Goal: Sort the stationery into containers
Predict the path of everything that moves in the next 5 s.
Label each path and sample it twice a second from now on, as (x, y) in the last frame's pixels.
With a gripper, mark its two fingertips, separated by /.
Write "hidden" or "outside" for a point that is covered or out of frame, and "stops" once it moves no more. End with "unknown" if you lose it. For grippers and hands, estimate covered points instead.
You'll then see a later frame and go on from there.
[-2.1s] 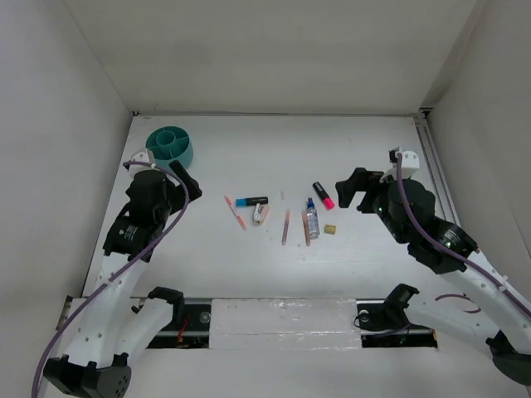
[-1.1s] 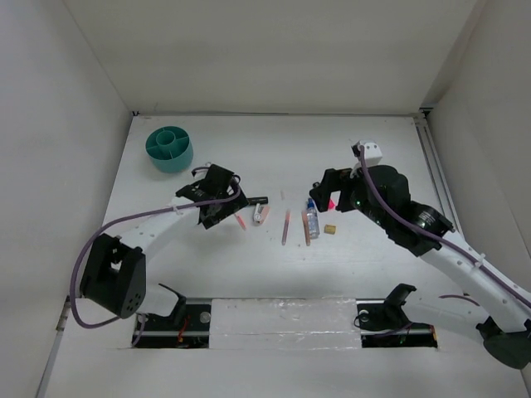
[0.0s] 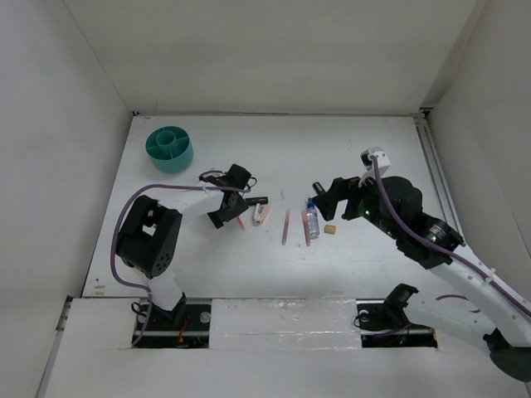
orange highlighter pen: (235, 213) (234, 215) (233, 216) (225, 209) (215, 199) (221, 200) (221, 200) (220, 200) (223, 200) (235, 205) (241, 207)
clear pen cap: (282, 195) (282, 195) (282, 195) (282, 195) (282, 195) (282, 195) (282, 195) (282, 195) hidden hidden (253, 159)
robot's left gripper: (223, 223)/(237, 214) (227, 219)/(233, 215) (232, 214)/(234, 213) (228, 216)/(230, 215) (215, 201)/(217, 201) (221, 202)/(223, 202) (220, 202)/(222, 202) (219, 202)/(221, 202) (223, 203)/(225, 203) (234, 208)/(236, 208) (241, 211)/(243, 211)
robot's right gripper: (314, 197)/(340, 190) (319, 195)/(345, 188) (315, 195)/(341, 188) (290, 184)/(316, 180) (281, 189)/(298, 186) (277, 194)/(289, 191) (281, 195)/(289, 193) (284, 193)/(284, 193) (287, 193)/(287, 193) (279, 156)/(279, 156) (259, 157)/(259, 157)

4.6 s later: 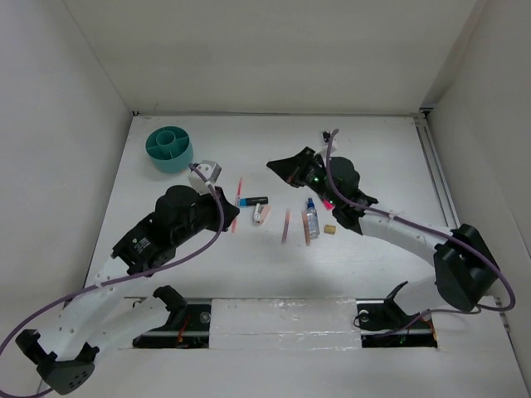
clear pen cap: hidden (253, 159) (248, 163) (247, 166) (246, 169) (246, 173) (247, 173) (247, 172) (247, 169) stops
robot's right gripper: (269, 163)/(269, 163) (254, 160)/(254, 160) (248, 164)/(248, 164) (249, 167)/(249, 167) (247, 169)/(247, 169) (247, 174)/(247, 174) (247, 174)/(247, 174) (247, 173)/(247, 173) (248, 171)/(248, 171) (247, 167)/(247, 167) (247, 166)/(247, 166)

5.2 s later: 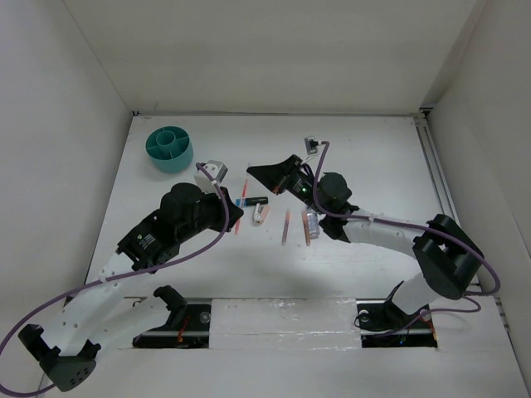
clear pen cap: (249, 167) (250, 169) (250, 171) (250, 170) (249, 170) (247, 172) (246, 173) (244, 174) stops
robot's right gripper: (249, 168)/(249, 168) (250, 170)/(250, 170) (250, 172)/(250, 172) (250, 171)/(250, 171) (249, 171)/(249, 171) (247, 173)/(247, 173) (246, 174)/(246, 174) (244, 174)/(244, 174) (242, 178)/(242, 178) stops

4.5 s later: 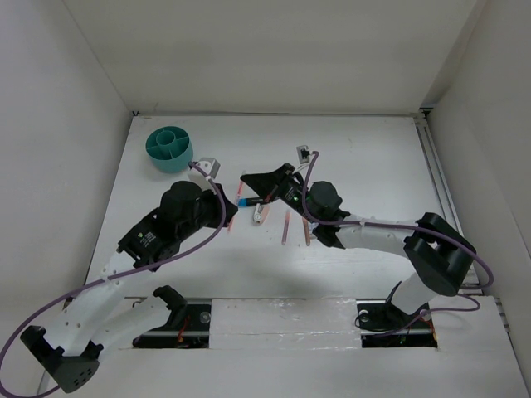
orange highlighter pen: (236, 204) (234, 202) (233, 201) (231, 200) (229, 202) (226, 199) (221, 181) (214, 156) hidden hidden hidden
clear pen cap: (242, 176) (241, 175) (239, 175) (236, 176) (232, 177) (228, 174) (220, 158) (209, 135) hidden hidden hidden
robot's left gripper: (233, 205)/(235, 206) (236, 204)/(238, 204) (230, 201)/(232, 201) (230, 202)/(232, 202) (228, 203)/(230, 204) (226, 205)/(228, 205) (223, 192)/(225, 192) (215, 163)/(217, 163) (164, 103)/(166, 102) (153, 104)/(155, 103) (151, 114)/(153, 113)
robot's right gripper: (242, 177)/(242, 177) (239, 179)/(239, 179) (237, 177)/(237, 177) (236, 178)/(236, 178) (231, 180)/(231, 180) (227, 182)/(227, 182) (225, 198)/(230, 195) (265, 195)/(270, 192) (280, 209)/(285, 205) (294, 221)/(298, 216) (293, 226)/(299, 221)

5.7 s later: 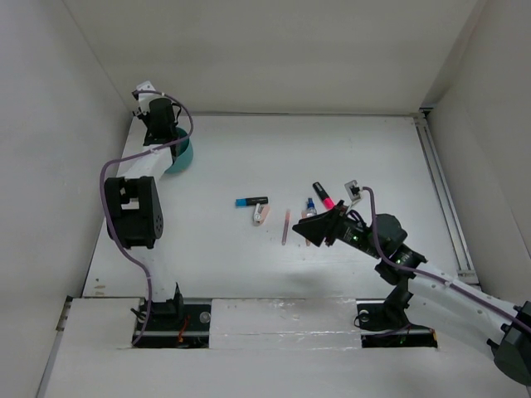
robot's left gripper: (153, 119)/(155, 119) (157, 128)/(159, 127) (159, 136)/(166, 133) (142, 122)/(169, 107) (145, 108)/(175, 91) (156, 189)/(185, 174) stops
robot's right gripper: (292, 227)/(298, 222) (293, 227)/(299, 222) (294, 228)/(300, 223) (291, 222)/(302, 220) (292, 207)/(304, 208) (284, 215)/(296, 215) (282, 215)/(292, 215) (277, 213)/(293, 214) (277, 225)/(291, 225) (281, 228)/(290, 228) (285, 230)/(287, 230)

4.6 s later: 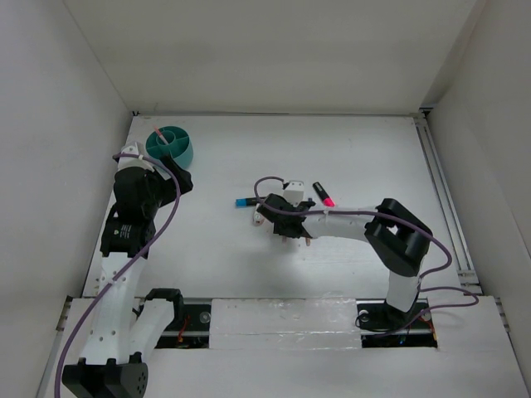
purple pen with peach cap: (285, 227) (285, 227) (264, 214) (236, 194) (219, 194) (214, 200) (212, 199) (211, 199) (204, 180) (182, 138) hidden
robot's left gripper: (159, 186)/(187, 173) (158, 186)/(187, 173) (183, 185)/(210, 177) (199, 185)/(222, 181) (199, 185)/(220, 180) (198, 183)/(213, 179) (201, 180)/(208, 178) (204, 179)/(206, 178) (200, 164)/(202, 164) (164, 111)/(167, 110) (147, 98)/(149, 96)
robot's right gripper: (281, 228)/(290, 228) (285, 230)/(287, 230) (274, 220)/(276, 219) (232, 189)/(234, 188) (214, 194)/(216, 193) (211, 198)/(213, 197) (210, 200)/(211, 199) (208, 198)/(210, 198) (201, 203)/(224, 191) (248, 214)/(269, 203) (275, 229)/(293, 218)

